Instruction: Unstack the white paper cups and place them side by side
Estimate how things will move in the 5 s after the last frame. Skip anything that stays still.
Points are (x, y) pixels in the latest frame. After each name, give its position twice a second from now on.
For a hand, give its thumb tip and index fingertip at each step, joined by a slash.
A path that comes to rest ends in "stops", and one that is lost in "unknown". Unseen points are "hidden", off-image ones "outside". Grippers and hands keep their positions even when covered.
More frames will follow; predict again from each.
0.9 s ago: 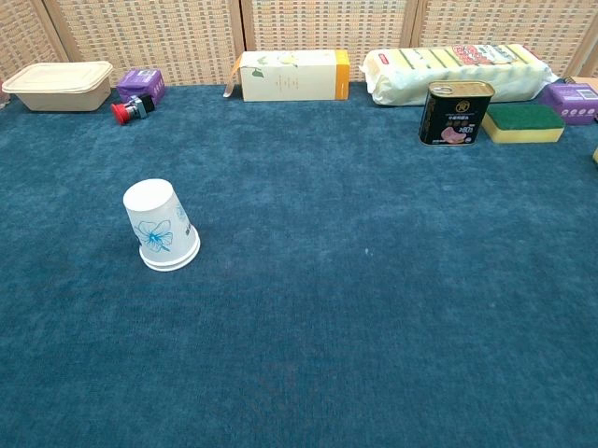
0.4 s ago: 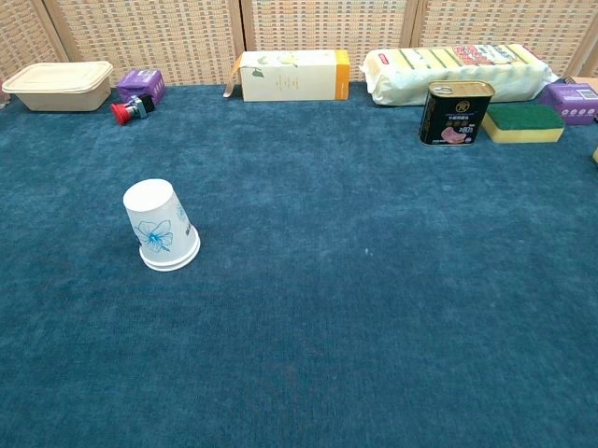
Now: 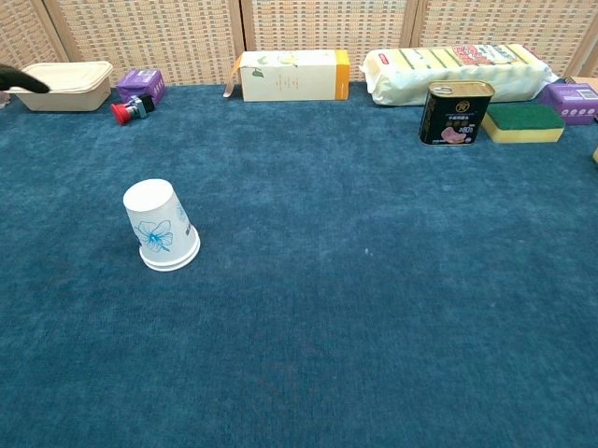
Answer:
white paper cup with blue flower: (161, 223) (161, 223) (161, 223) (161, 223) (161, 223) (142, 189) (76, 99) (52, 183) (88, 213) (98, 220) (105, 224)
five-fingered robot hand: (0, 182)/(48, 91) (96, 213)/(156, 131) (121, 220)/(167, 161) (134, 218)/(172, 174) (136, 215)/(165, 182) (112, 181)/(145, 146) (27, 85)/(72, 43) (12, 173)/(50, 138) (54, 204)/(87, 172) (47, 199)/(83, 134) (43, 196)/(81, 111)

